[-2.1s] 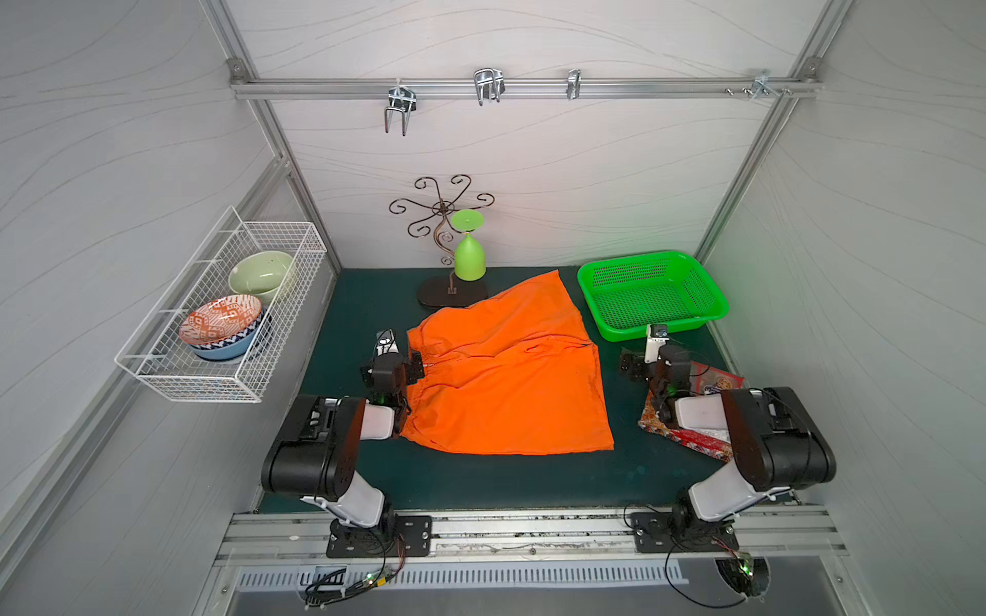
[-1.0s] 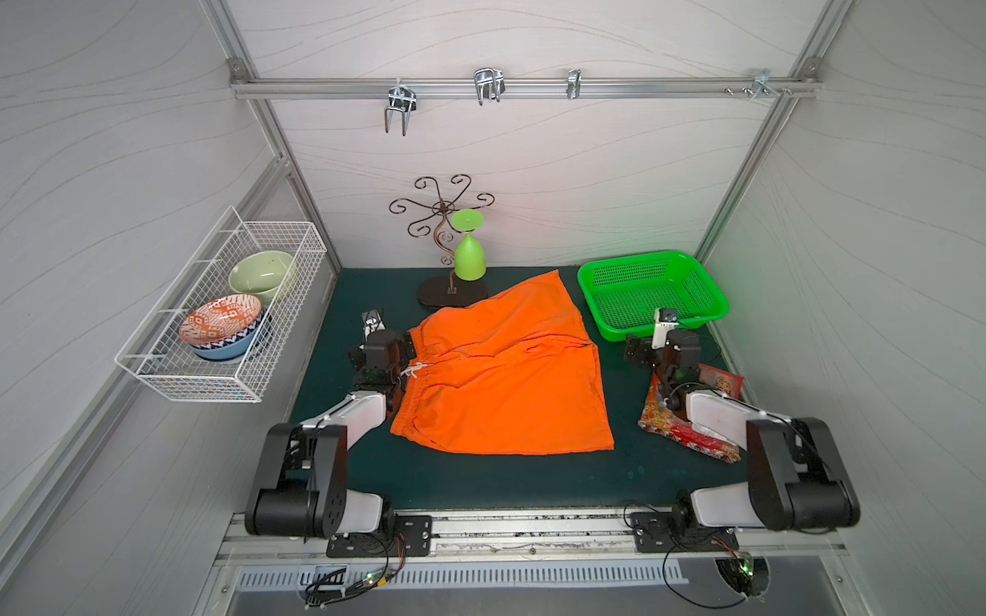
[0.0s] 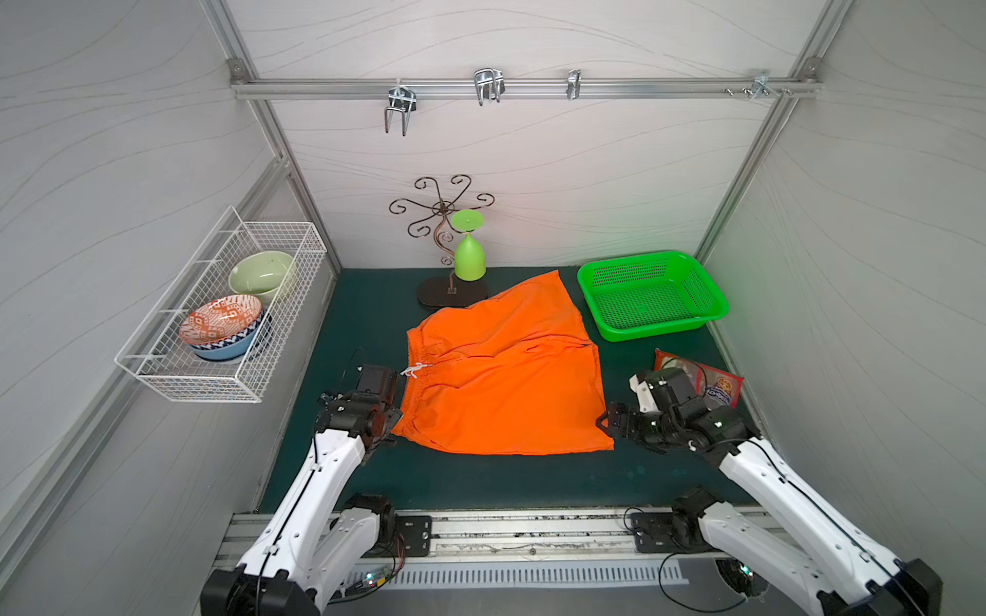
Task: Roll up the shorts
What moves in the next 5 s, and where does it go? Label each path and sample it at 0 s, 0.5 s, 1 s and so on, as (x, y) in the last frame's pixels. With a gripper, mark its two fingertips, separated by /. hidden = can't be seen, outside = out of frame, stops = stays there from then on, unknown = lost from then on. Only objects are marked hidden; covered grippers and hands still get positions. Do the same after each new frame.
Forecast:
orange shorts: (510, 377) (510, 377) (510, 378) (511, 377) (513, 369) (510, 367) (508, 365) (507, 360) stops
robot's left gripper: (362, 446)/(384, 418) (379, 455)/(400, 427) (395, 441)/(398, 438) (398, 438)/(399, 437) (406, 412)/(406, 412) (399, 439)/(400, 439) (404, 421)/(405, 421) (391, 393)/(391, 393) (392, 386)/(392, 386) (386, 380)/(402, 365) (397, 370)/(411, 360)
robot's right gripper: (597, 423)/(629, 434) (591, 448)/(626, 459) (591, 450)/(621, 462) (602, 440)/(611, 444) (617, 385)/(619, 386) (646, 381)/(648, 383) (610, 301)/(612, 302) (565, 279)/(566, 280) (564, 279)/(565, 280) (563, 278)/(571, 283) (556, 304)/(571, 308)

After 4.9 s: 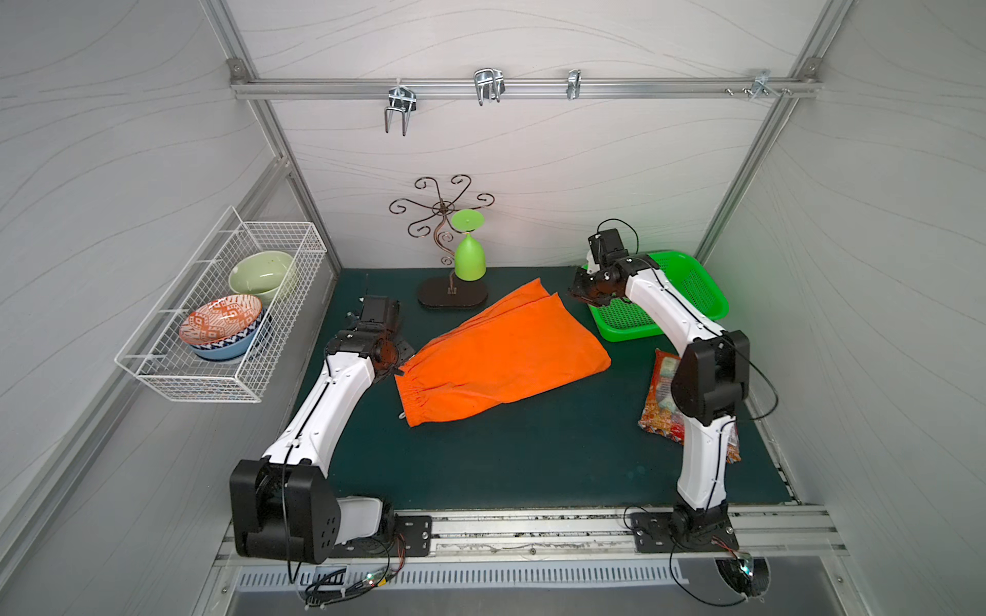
orange shorts: (508, 356) (508, 356) (515, 373) (522, 391) stops
robot's left gripper: (387, 364)/(402, 352) (406, 395)/(420, 386) (444, 441)/(457, 435) (456, 436)/(477, 431) (428, 440)/(452, 435) (441, 446)/(461, 442) (474, 364)/(500, 364) (495, 337)/(518, 340) (504, 335)/(521, 337) (506, 337)/(519, 338) (510, 333)/(510, 333)
robot's right gripper: (565, 291)/(579, 297) (542, 368)/(556, 371) (551, 350)/(565, 353) (544, 335)/(559, 336) (519, 306)/(537, 310) (527, 329)/(545, 333) (552, 324)/(573, 326) (567, 406)/(589, 404) (571, 417)/(593, 417) stops

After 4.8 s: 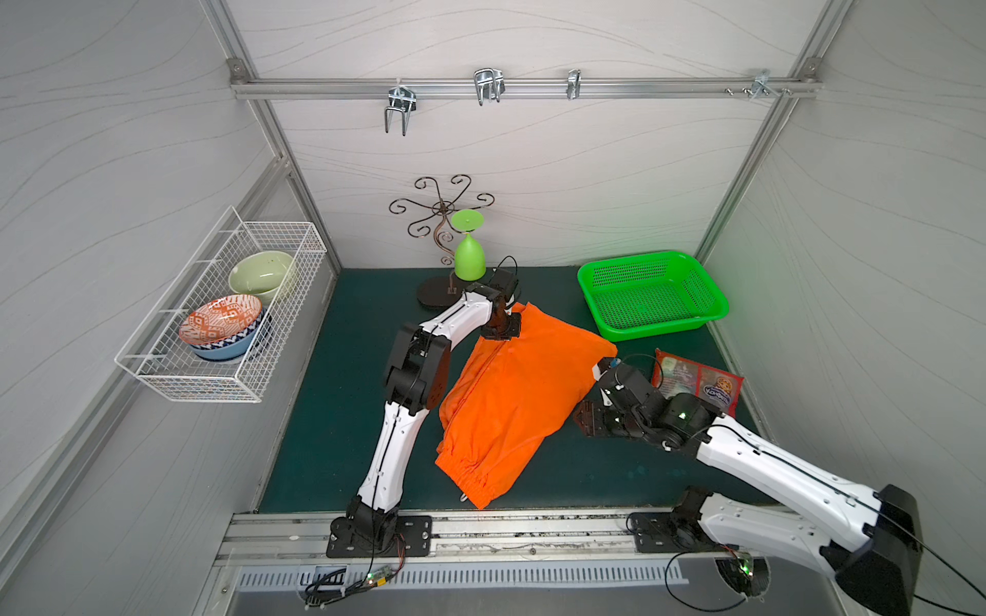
orange shorts: (518, 397) (512, 388) (510, 387) (510, 387) (510, 386) (519, 373) (521, 364) stops
robot's left gripper: (512, 337)/(513, 337) (498, 308)/(499, 308) (471, 335)/(485, 335) (450, 362)/(468, 359) (438, 424)/(447, 423) (476, 413)/(477, 413) (477, 407)/(478, 407) (465, 410)/(482, 405) (481, 428)/(489, 425) (491, 411)/(492, 411) (475, 419)/(480, 418)
robot's right gripper: (575, 417)/(597, 417) (573, 419)/(595, 419) (571, 420)/(593, 421) (549, 424)/(571, 423) (523, 421)/(538, 420) (545, 379)/(559, 381) (537, 352)/(552, 354) (540, 359)/(559, 359) (537, 400)/(557, 397) (538, 415)/(558, 411) (516, 435)/(536, 427)

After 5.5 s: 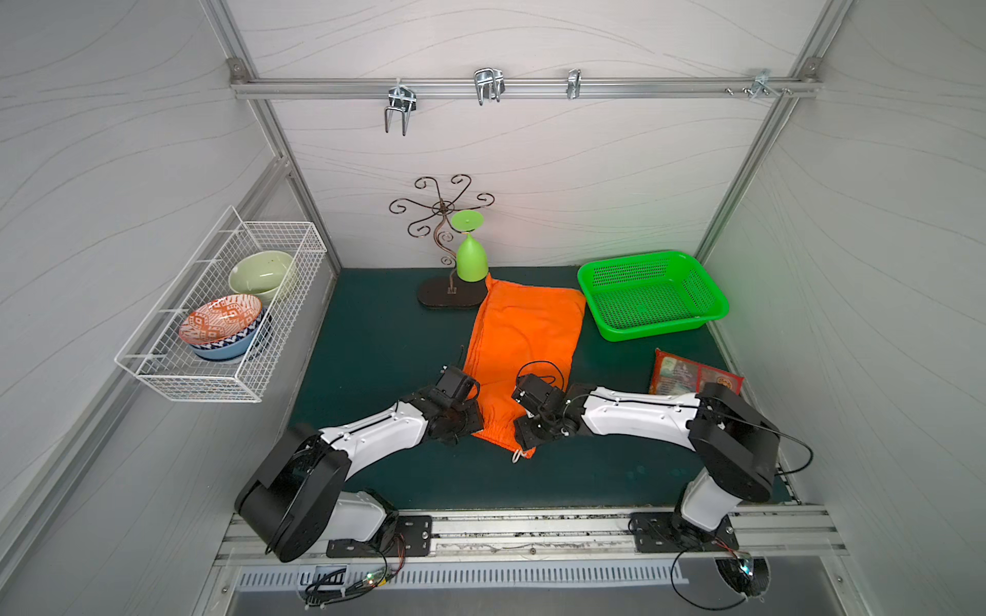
robot's left gripper: (467, 427)/(484, 421) (482, 423)/(485, 421) (481, 418)/(484, 416) (477, 414)/(480, 412) (473, 419)/(476, 417) (471, 421)/(474, 418) (462, 426)/(465, 423) (442, 429)/(459, 417) (452, 424)/(453, 424) (440, 426)/(449, 420) (455, 426)/(462, 422)
robot's right gripper: (516, 439)/(535, 432) (518, 439)/(538, 431) (503, 466)/(530, 431) (497, 451)/(521, 421) (506, 450)/(515, 435) (508, 450)/(512, 442) (502, 457)/(504, 451) (498, 462)/(501, 458) (499, 455)/(502, 453) (499, 444)/(502, 444) (498, 442)/(502, 443)

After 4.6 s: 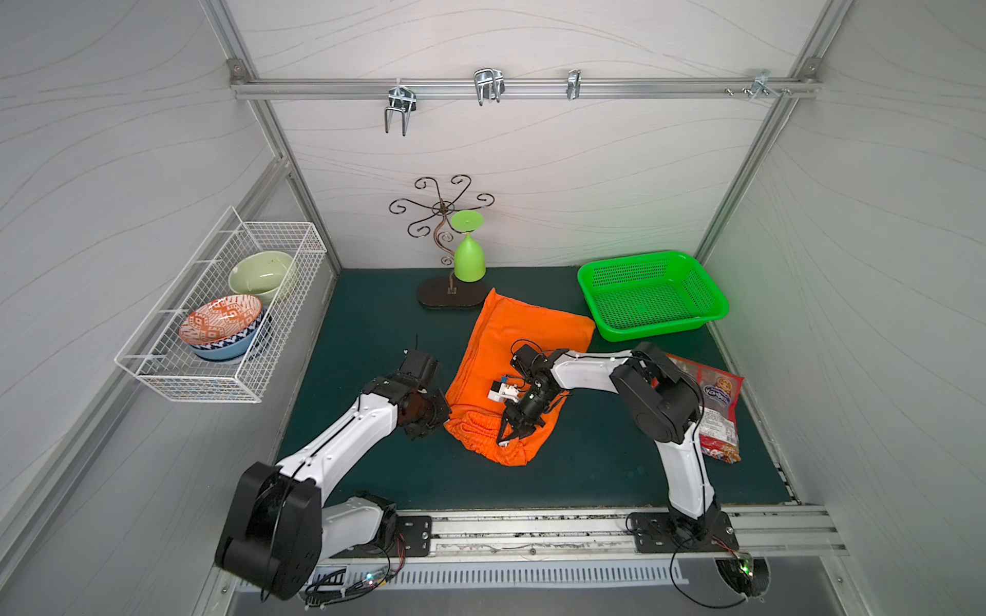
robot's left gripper: (437, 424)/(447, 417) (461, 428)/(467, 424) (478, 418)/(481, 416) (475, 414)/(480, 411) (474, 431)/(475, 431) (468, 424)/(468, 423) stops
robot's right gripper: (499, 443)/(502, 444) (498, 441)/(502, 442) (497, 440)/(502, 442) (497, 438)/(503, 440) (497, 438)/(503, 440) (500, 434)/(511, 436) (514, 434)/(528, 429) (521, 424)/(538, 417) (515, 453)/(532, 425) (503, 472)/(505, 438) (497, 462)/(498, 430)

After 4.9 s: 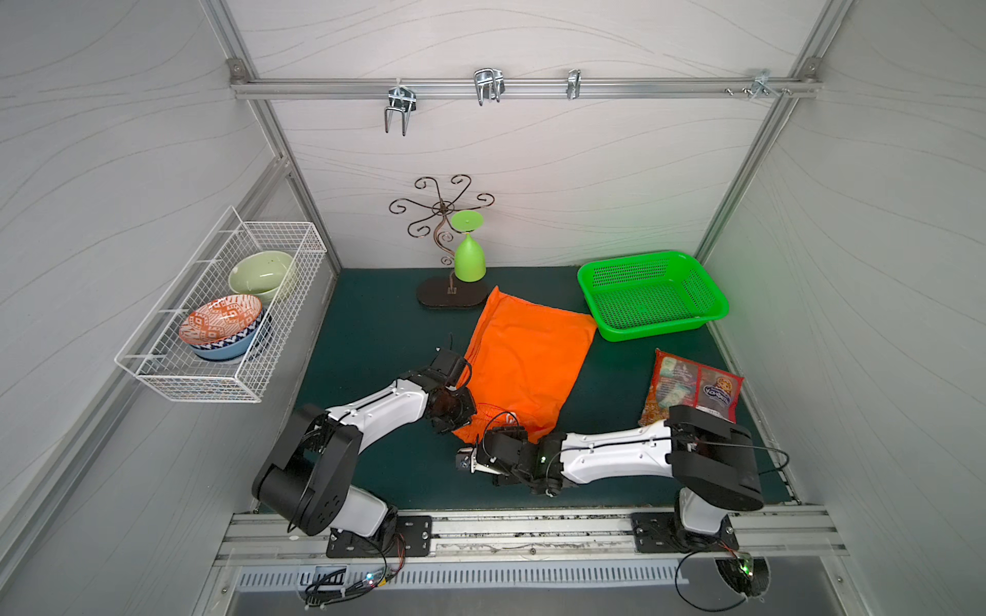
robot's left gripper: (469, 420)/(470, 420) (469, 420)/(470, 419) (469, 419)/(470, 418) (454, 407)/(462, 402) (454, 413)/(459, 410) (448, 409)/(454, 405) (467, 412)/(475, 410) (496, 416)/(502, 414) (487, 408)/(492, 406) (479, 407)/(483, 405) (477, 388)/(484, 386)
robot's right gripper: (496, 463)/(497, 431) (500, 451)/(504, 421) (501, 437)/(503, 431) (499, 446)/(501, 441) (503, 444)/(505, 441) (509, 434)/(511, 434) (509, 432)/(511, 434) (509, 432)/(511, 433) (513, 426)/(517, 429) (526, 428)/(533, 428) (525, 427)/(530, 428)

